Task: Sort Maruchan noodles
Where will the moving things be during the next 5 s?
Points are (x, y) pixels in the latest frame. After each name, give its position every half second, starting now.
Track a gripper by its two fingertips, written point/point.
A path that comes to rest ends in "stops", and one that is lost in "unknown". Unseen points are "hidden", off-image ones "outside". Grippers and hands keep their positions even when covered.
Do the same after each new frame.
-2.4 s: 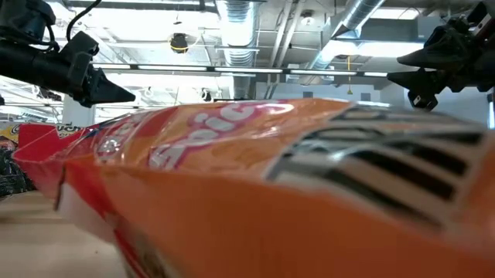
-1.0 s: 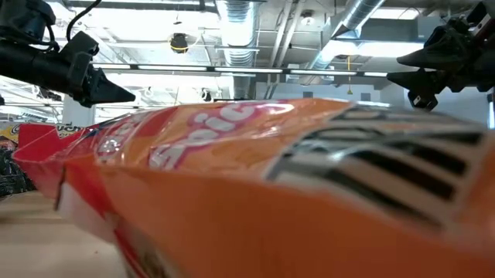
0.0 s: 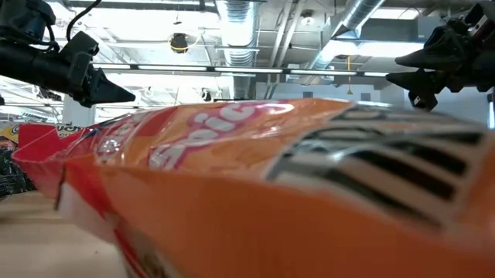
robot's right gripper: (396, 59)/(386, 77) (402, 15)/(385, 36) outside (341, 1)/(340, 13) (311, 24)/(309, 34) (289, 42)/(283, 53) (286, 86)/(277, 96) (287, 115)/(276, 126) (290, 121)/(277, 133) (294, 140)/(280, 150) (287, 150)/(284, 152)

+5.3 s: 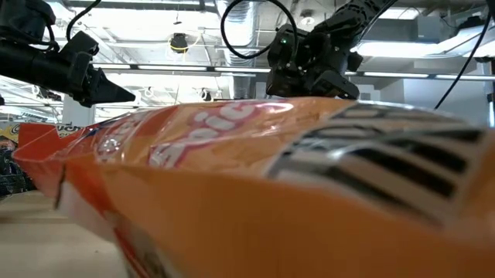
robot's right gripper: (287, 155)/(286, 155) (271, 123)/(271, 123) (270, 86)/(270, 86) (302, 77)/(302, 76) (317, 105)/(317, 105) (320, 130)/(320, 129) (320, 135)/(321, 134) (323, 133)/(326, 127) (314, 111)/(318, 105) (303, 96)/(306, 91) (302, 73)/(304, 73)

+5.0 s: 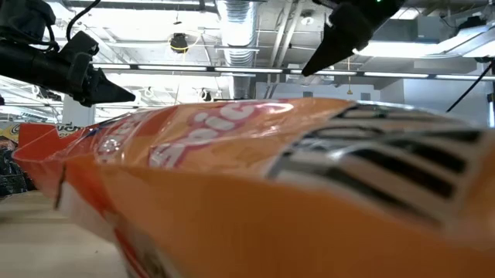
robot's left gripper: (134, 96)/(134, 96) (134, 96)/(134, 96) (135, 92)/(136, 87) (133, 70)/(130, 58) (112, 42)/(108, 26) (112, 75)/(109, 61) (96, 93)/(94, 78) (82, 111)/(77, 99) (79, 133)/(74, 124) (75, 147)/(71, 141) (74, 142)/(74, 141)
robot's right gripper: (302, 73)/(304, 73) (310, 56)/(311, 62) (313, 51)/(313, 58) (312, 52)/(313, 59) (312, 52)/(313, 59) (312, 52)/(313, 59) (312, 56)/(313, 62) (311, 87)/(311, 88) stops

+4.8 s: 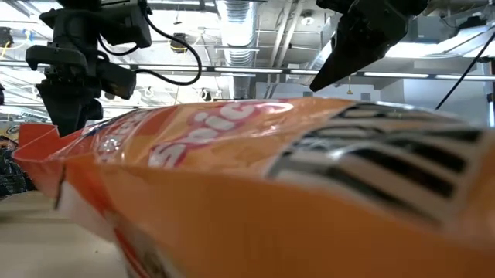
yellow and black noodle packet: (45, 156) (48, 158) (51, 157) (50, 158) (50, 159) (48, 162) (48, 164) (53, 164) hidden hidden (174, 123)
robot's left gripper: (73, 146)/(70, 142) (87, 136)/(87, 136) (107, 128)/(107, 128) (111, 125)/(111, 125) (110, 127)/(108, 122) (93, 166)/(84, 159) (95, 190)/(87, 185) (94, 176)/(94, 176) (129, 152)/(128, 152) (155, 129)/(154, 129) (186, 104)/(186, 104)
robot's right gripper: (311, 88)/(311, 89) (311, 88)/(311, 89) (307, 89)/(308, 90) (297, 80)/(298, 82) stops

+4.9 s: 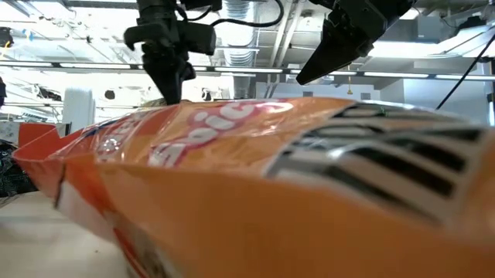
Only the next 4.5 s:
yellow and black noodle packet: (167, 128) (200, 100) (204, 115) hidden hidden hidden hidden hidden hidden hidden
robot's left gripper: (179, 109)/(179, 109) (208, 82)/(208, 82) (207, 93)/(207, 93) (208, 119)/(208, 119) (208, 121)/(208, 121) (206, 115)/(207, 118) (209, 80)/(210, 80) (204, 61)/(203, 58) (180, 83)/(178, 81) (184, 83)/(182, 81)
robot's right gripper: (297, 81)/(298, 82) (297, 81)/(298, 82) (297, 81)/(298, 82) (297, 82)/(298, 83) (297, 82)/(298, 83) (297, 82)/(298, 83) (305, 65)/(306, 66) (358, 98)/(359, 100) (377, 141)/(378, 144) (387, 167)/(390, 169)

